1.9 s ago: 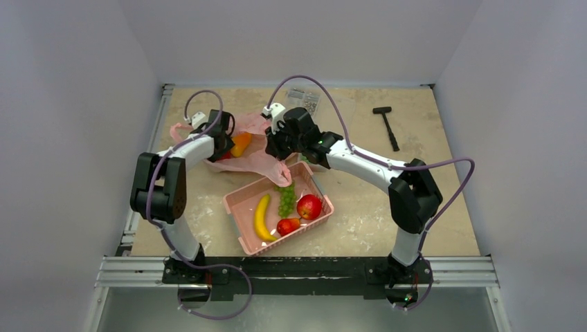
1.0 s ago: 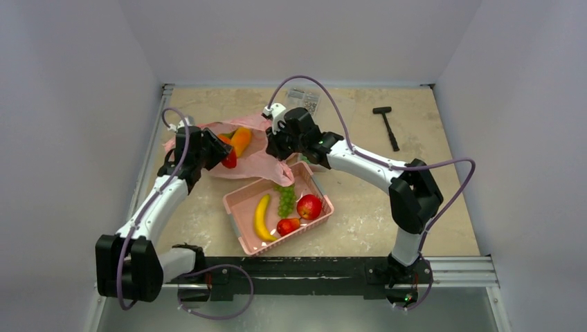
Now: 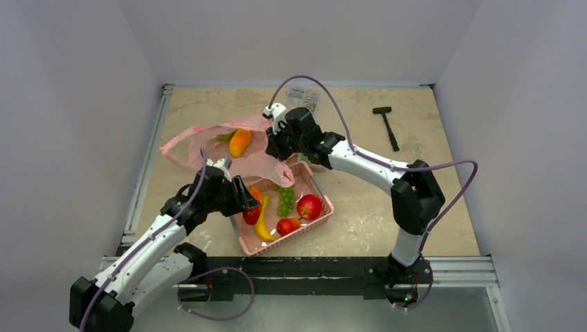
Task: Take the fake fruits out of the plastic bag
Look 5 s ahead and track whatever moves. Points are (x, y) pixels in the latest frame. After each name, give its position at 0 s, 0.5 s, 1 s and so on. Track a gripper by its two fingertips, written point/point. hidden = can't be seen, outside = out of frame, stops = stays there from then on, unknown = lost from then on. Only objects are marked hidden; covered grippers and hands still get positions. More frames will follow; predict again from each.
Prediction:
red-orange mango: (252, 206) (245, 215) (241, 219) stops
robot's left gripper: (248, 207)/(258, 203) (235, 210)/(254, 203) (233, 194)/(249, 188) (231, 158)/(242, 153) (231, 149)/(245, 142) (227, 150)/(245, 138) (228, 142)/(244, 128) (234, 152)/(252, 138) (241, 149)/(249, 144) (236, 147)/(244, 142) (230, 157)/(239, 154)

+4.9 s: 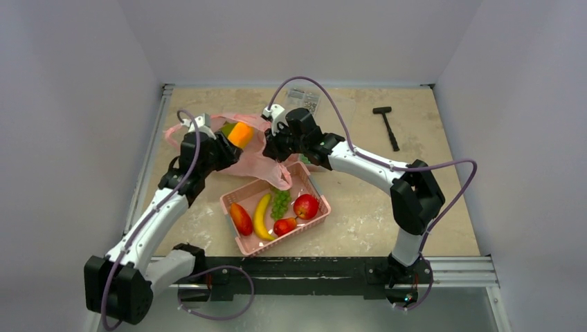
pink plastic bag: (237, 147) (236, 147) (236, 146) (233, 142) (220, 145) (223, 149) (229, 152) (234, 151) (240, 151) (247, 150) (246, 150)
yellow-orange mango: (238, 137) (252, 171) (266, 200) (269, 212) stops
green pear: (230, 129) (230, 129) (230, 131) (228, 130) (209, 131) (205, 134) hidden hidden hidden hidden hidden
robot's left gripper: (231, 153)/(240, 150) (241, 189)/(249, 188) (255, 217)/(266, 215) (242, 206)/(258, 205) (220, 196)/(236, 194) (222, 182)/(240, 176) (234, 162)/(242, 157) (229, 154)/(238, 146) (238, 148)/(249, 138) (252, 154)/(265, 139) (268, 148)/(274, 140)
robot's right gripper: (263, 153)/(264, 153) (264, 152)/(265, 151) (266, 151)/(267, 151) (261, 142)/(262, 141) (228, 145)/(229, 142) (260, 150)/(260, 149) (265, 157)/(266, 156) (270, 151)/(271, 150) (269, 152)/(269, 151) (270, 149)/(271, 149) (271, 147)/(272, 147)

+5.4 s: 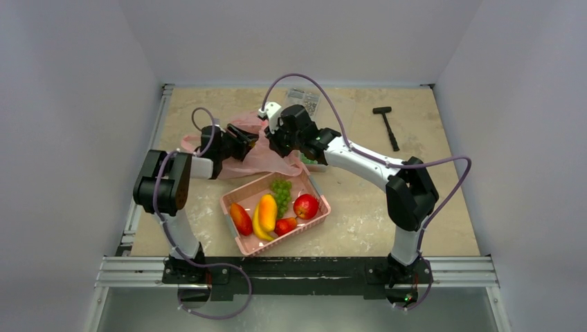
pink plastic bag: (246, 149) (243, 149) (241, 148) (240, 146) (239, 146) (238, 146) (241, 147) (244, 149) (243, 152) (241, 157) (242, 162)
yellow lemon: (249, 140) (241, 144) (236, 164) (267, 206) (278, 210) (285, 206) stops
robot's left gripper: (256, 146)/(260, 137) (234, 141)/(239, 132) (225, 155)/(234, 149) (264, 199)/(274, 196) (273, 201)/(287, 197) (259, 197)/(278, 192) (220, 181)/(243, 173) (229, 169)/(249, 160) (223, 182)/(243, 174) (212, 195)/(233, 187) (212, 196)/(232, 186)
robot's right gripper: (270, 147)/(271, 146) (270, 146)/(271, 145) (268, 145)/(268, 144) (268, 146)/(268, 146) (268, 147)/(268, 146) (267, 147)/(267, 146) (269, 148)/(271, 145) (259, 142)/(277, 125) (239, 130)/(253, 105) (242, 142)/(247, 125) (234, 137)/(234, 136)

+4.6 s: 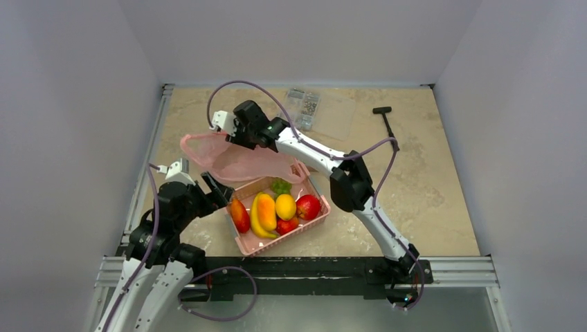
green pear: hidden (220, 138) (239, 155) hidden (243, 148) (246, 151) stops
robot's left gripper: (212, 198)/(233, 189) (215, 191)/(234, 180) (231, 170)/(246, 161) (230, 159)/(242, 150) (234, 156)/(243, 150) (235, 174)/(246, 166) (236, 160)/(246, 153) (234, 151)/(243, 144) (228, 174)/(239, 166) (243, 157)/(251, 153) (238, 148)/(245, 143)
robot's right gripper: (244, 141)/(246, 132) (229, 132)/(230, 131) (220, 121)/(220, 120) (229, 134)/(233, 128) (252, 141)/(276, 124) (257, 156)/(278, 149) (264, 156)/(265, 155) (263, 157)/(264, 156) (262, 154)/(263, 153) (262, 153)/(262, 152) (259, 148)/(260, 147)

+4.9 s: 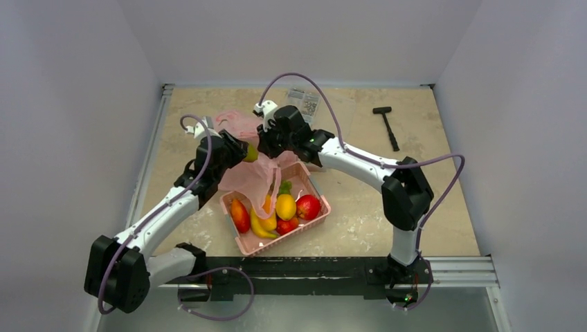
pink plastic bag: (249, 161) (251, 156) (253, 153) (254, 152) (254, 153) (250, 148) (233, 129) (211, 117) stops
green pear: (249, 152) (251, 146) (252, 141) (254, 140) (254, 141) (241, 134) (230, 154) (257, 201) (258, 207) (254, 224) (255, 238)
robot's left gripper: (239, 148)/(246, 143) (239, 149)/(248, 141) (244, 139)/(256, 129) (246, 146)/(264, 138) (249, 150)/(261, 146) (232, 137)/(244, 132) (222, 162)/(234, 159) (254, 210)/(264, 207) (253, 217)/(264, 215) (245, 224)/(264, 219) (228, 208)/(248, 206)
robot's right gripper: (259, 148)/(260, 148) (260, 153)/(261, 152) (259, 151)/(260, 151) (261, 150)/(261, 149) (261, 151)/(262, 151) (263, 153)/(263, 153) (241, 126)/(241, 126) (223, 113)/(236, 109) (246, 107)/(271, 97) (291, 144)/(317, 133) (337, 150)/(368, 142)

